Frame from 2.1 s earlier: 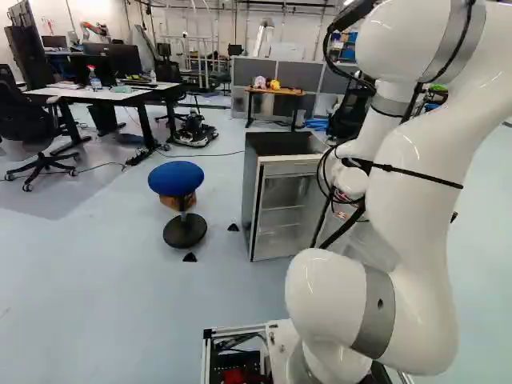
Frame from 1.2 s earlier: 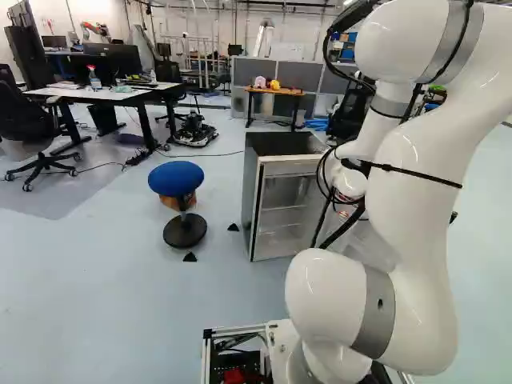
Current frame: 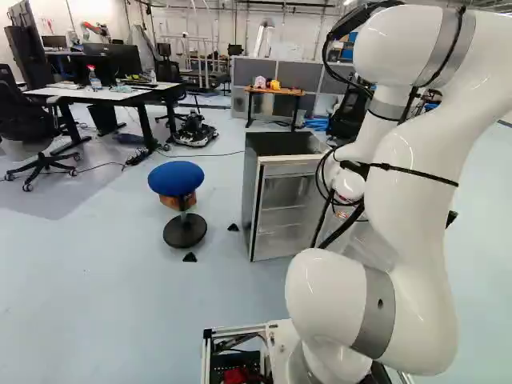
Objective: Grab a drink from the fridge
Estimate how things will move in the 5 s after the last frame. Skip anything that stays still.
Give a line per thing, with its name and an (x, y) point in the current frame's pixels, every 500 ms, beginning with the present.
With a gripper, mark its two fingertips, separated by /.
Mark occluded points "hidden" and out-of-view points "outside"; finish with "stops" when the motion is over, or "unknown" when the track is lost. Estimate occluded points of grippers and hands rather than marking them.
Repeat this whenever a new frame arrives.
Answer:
robot's right gripper: (353, 189)/(370, 199) (352, 188)/(370, 197) (352, 187)/(370, 196) (353, 187)/(371, 196) (357, 188)/(367, 194) (358, 186)/(368, 191) (357, 183)/(368, 189) (357, 181)/(368, 187) (357, 178)/(368, 184) (348, 181)/(360, 186) (339, 178)/(352, 183)

